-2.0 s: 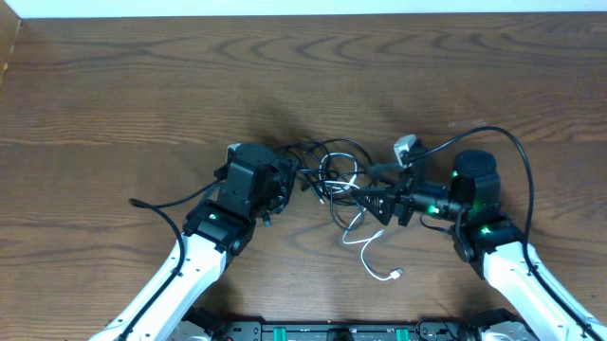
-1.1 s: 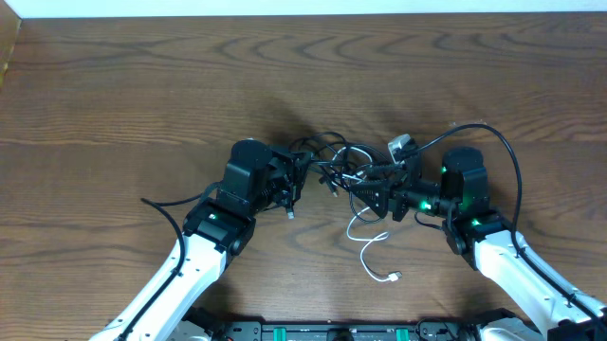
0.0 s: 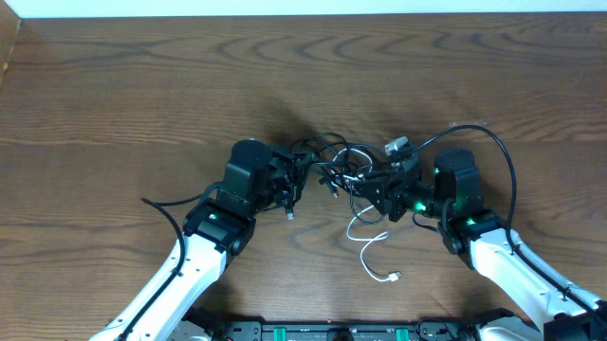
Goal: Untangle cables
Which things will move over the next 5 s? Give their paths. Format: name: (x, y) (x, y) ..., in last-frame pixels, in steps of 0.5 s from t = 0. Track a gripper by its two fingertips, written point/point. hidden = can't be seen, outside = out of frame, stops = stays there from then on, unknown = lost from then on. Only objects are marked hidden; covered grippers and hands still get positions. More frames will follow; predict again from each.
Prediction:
black cable: (332, 170) (334, 172) (332, 182) (324, 190) (322, 184) (322, 175) (322, 166) (309, 132) (305, 120) (311, 131) (317, 142)
white cable: (361, 206) (358, 208) (363, 195) (368, 208) (371, 211) (373, 211) (375, 211) (357, 190) (343, 179) (349, 189) (352, 202)
robot's left gripper: (310, 156)/(310, 155) (309, 159)/(309, 158) (287, 183)/(287, 181) (277, 186)/(278, 184) (280, 183)/(280, 181) (286, 176)/(286, 175) (301, 157)/(302, 157) (290, 112)/(292, 111) (293, 114)/(295, 113) (294, 130)/(295, 129) (304, 138)/(306, 137)
robot's right gripper: (357, 184)/(364, 178) (358, 178)/(358, 178) (404, 149)/(404, 149) (455, 151)/(455, 151) (411, 165)/(409, 157) (376, 175)/(387, 172) (377, 185)/(393, 173) (375, 189)/(388, 175) (374, 187)/(386, 173) (352, 203)/(361, 182) (344, 206)/(354, 186)

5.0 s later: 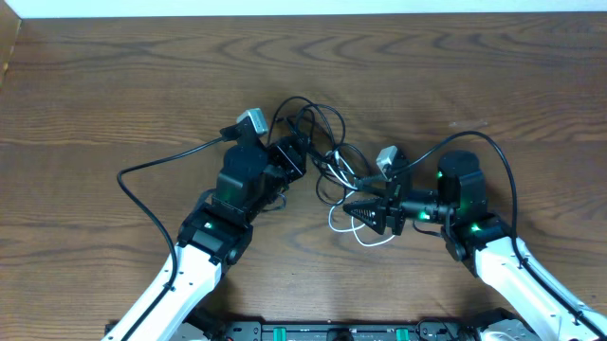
black cable: (317, 142) (321, 146) (322, 147) (325, 148) (325, 151) (323, 157) (324, 164) (322, 171) (315, 177) stops
white cable: (352, 202) (355, 203) (356, 203) (357, 203) (355, 208) (351, 217) (352, 226) (358, 223) (366, 207) (372, 201) (372, 204)
robot's left gripper: (303, 137)/(305, 136) (312, 142)/(313, 141) (313, 142)/(314, 141) (316, 144)/(318, 144) (318, 146)/(320, 145) (311, 150)/(312, 150) (306, 151)/(307, 150) (300, 159)/(301, 158) (263, 175)/(264, 174) (269, 171)/(270, 169) (278, 164)/(279, 163)
robot's right gripper: (344, 206)/(354, 186) (348, 198)/(359, 184) (352, 195)/(362, 184) (354, 193)/(361, 186) (357, 188)/(357, 188) (347, 190)/(347, 190) (339, 201)/(339, 201) (384, 171)/(384, 171) (458, 136)/(458, 136) (378, 167)/(383, 156) (368, 160)/(385, 161)

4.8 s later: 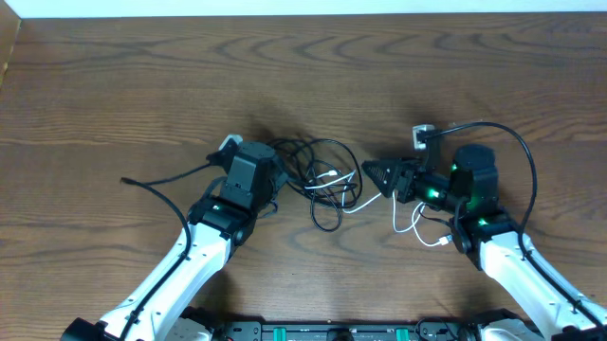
black cable: (316, 178) (312, 178) (307, 179) (303, 182) (305, 185) (307, 187) (308, 188) (310, 189) (313, 190) (315, 192) (304, 192)
white cable: (373, 204) (371, 205) (367, 205) (364, 206) (366, 206) (367, 207) (368, 207) (369, 209) (371, 209) (374, 207) (385, 200)
robot's left gripper: (275, 166)/(276, 165) (273, 163)/(275, 162) (274, 156)/(275, 155) (261, 166)/(262, 165) (270, 168)/(270, 167) (274, 170)/(274, 168) (276, 170)/(276, 169) (278, 170)/(278, 168) (278, 170)/(279, 169) (283, 173)/(284, 171) (254, 195)/(254, 193)
robot's right gripper: (364, 164)/(381, 162) (364, 164)/(387, 156) (357, 178)/(372, 160) (357, 185)/(373, 159) (351, 188)/(362, 168) (352, 190)/(362, 169) (358, 183)/(373, 162) (357, 184)/(372, 162) (356, 191)/(372, 165) (355, 182)/(360, 173) (383, 154)/(383, 154)

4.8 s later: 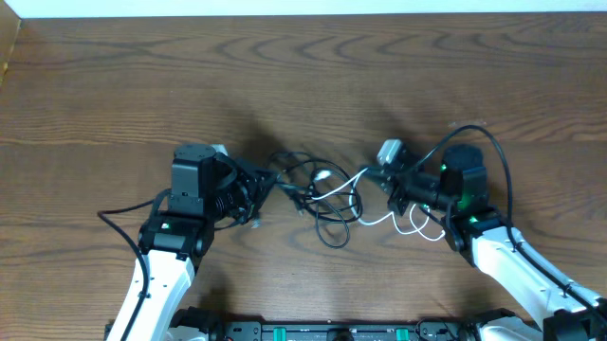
black cable: (313, 192) (287, 192) (279, 191) stops
white cable: (374, 204) (406, 192) (417, 188) (425, 198) (425, 216) (425, 224) (426, 224) (420, 213) (465, 181) (538, 142) (600, 116)
robot's left gripper: (273, 178)/(273, 177) (234, 200)/(234, 198) (231, 206)/(234, 197) stops
robot's right gripper: (364, 167)/(364, 167) (416, 141)/(416, 141) (417, 143)/(419, 142) (439, 153)/(454, 152) (423, 190)/(454, 199) (429, 217)/(456, 246) (440, 225)/(466, 262) (438, 223)/(445, 233) (434, 199)/(434, 199) (514, 140)/(514, 140) outside

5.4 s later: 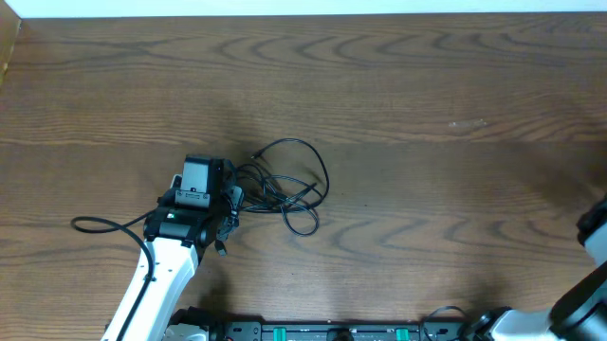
black cable: (279, 191) (279, 191) (280, 190) (299, 173) (334, 164) (334, 176) (322, 184) (321, 183) (318, 181) (330, 176) (358, 171)
robot's left gripper: (230, 209)/(235, 193) (230, 209)/(235, 193) (232, 204)/(234, 199) (262, 159)/(263, 157) (313, 160)/(315, 160) (328, 162)/(329, 163) (325, 153)/(326, 153) (322, 148)/(323, 148) (320, 143)/(321, 142) (329, 136)/(329, 136) (321, 151)/(322, 151)
robot's right gripper: outside outside outside (583, 22)/(571, 26) (483, 24)/(466, 26) (481, 50)/(478, 33) (396, 148)/(420, 154) (358, 170)/(382, 171) (338, 198)/(354, 192) (345, 202)/(352, 199) (415, 173)/(415, 173)

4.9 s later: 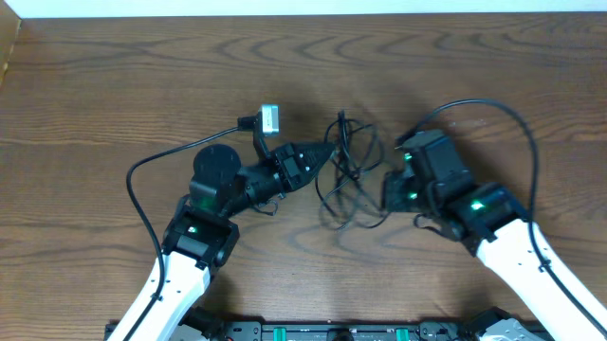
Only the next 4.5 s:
black cable: (350, 170) (392, 179) (413, 179) (407, 160) (412, 150) (419, 161) (419, 171) (419, 170) (415, 170) (382, 165)
robot's left gripper: (330, 147)/(331, 146) (260, 176)/(261, 175) (248, 194)/(259, 171) (289, 200)/(317, 184) (305, 205)/(334, 182) (332, 197)/(360, 175) (339, 202)/(373, 190) (352, 189)/(388, 182) (351, 179)/(365, 172) (280, 168)/(281, 167)
robot's right gripper: (390, 183)/(390, 183) (503, 164)/(503, 164) (489, 160)/(489, 160) (452, 93)/(452, 93) (435, 77)/(435, 77) (423, 89)/(423, 89) (414, 100)/(414, 100) stops

